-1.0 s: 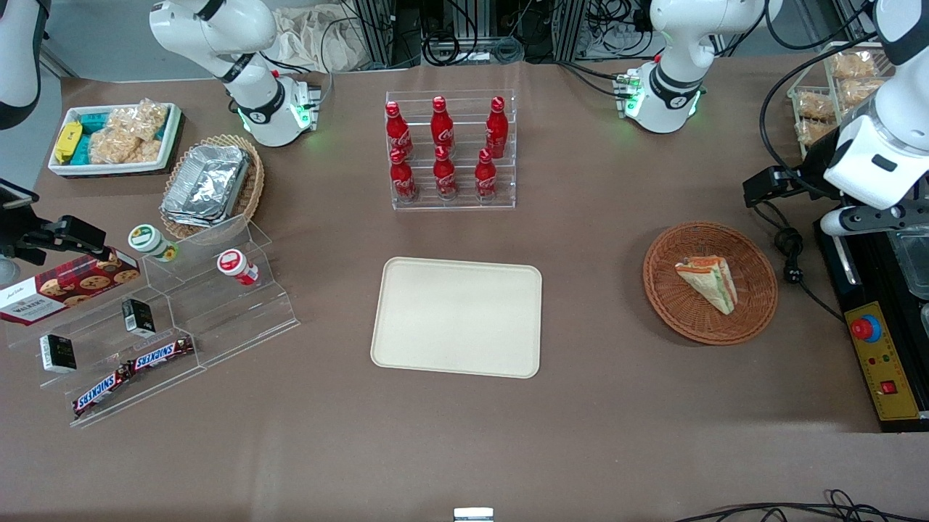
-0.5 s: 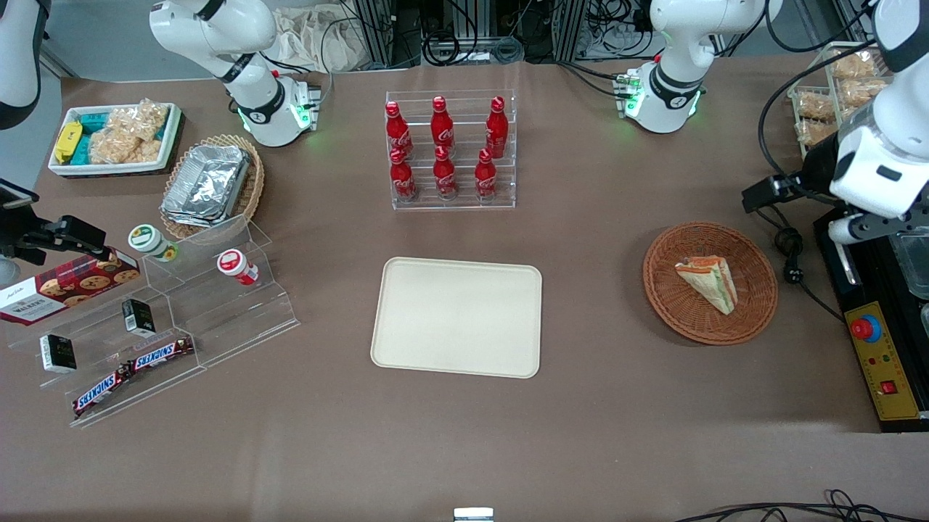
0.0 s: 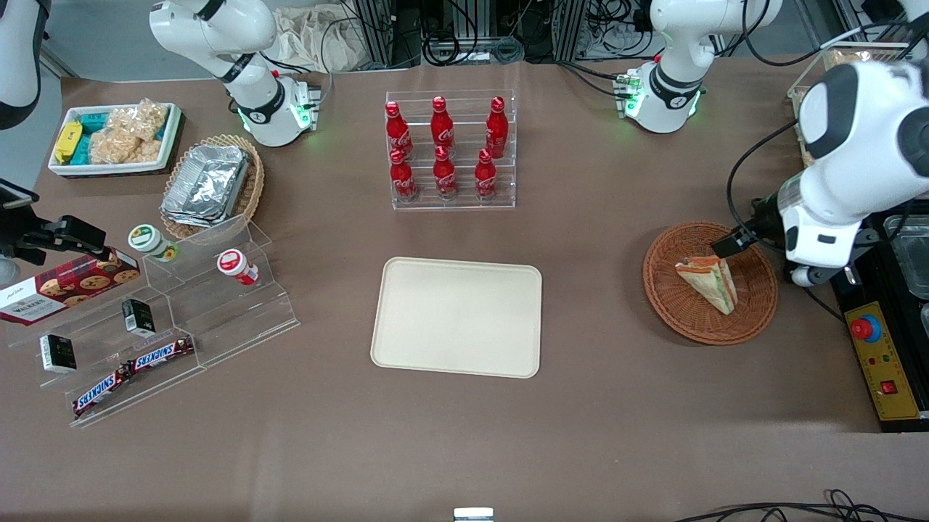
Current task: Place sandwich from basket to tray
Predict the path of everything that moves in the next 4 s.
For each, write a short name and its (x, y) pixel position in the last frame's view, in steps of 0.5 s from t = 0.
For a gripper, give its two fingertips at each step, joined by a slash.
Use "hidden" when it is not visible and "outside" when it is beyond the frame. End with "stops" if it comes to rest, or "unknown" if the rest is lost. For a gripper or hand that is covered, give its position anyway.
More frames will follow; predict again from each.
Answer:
wrapped triangular sandwich: (708, 281) (708, 281) (708, 281) (668, 283) (626, 284) (585, 286) (533, 313) (522, 333) (518, 332)
right gripper: (714, 244)/(720, 257) (708, 262)/(716, 275) (703, 279)/(711, 294) (660, 279)/(673, 290) (616, 279)/(633, 286) (572, 278)/(593, 282) (523, 307)/(544, 307) (512, 325)/(534, 329) (508, 316)/(533, 329)

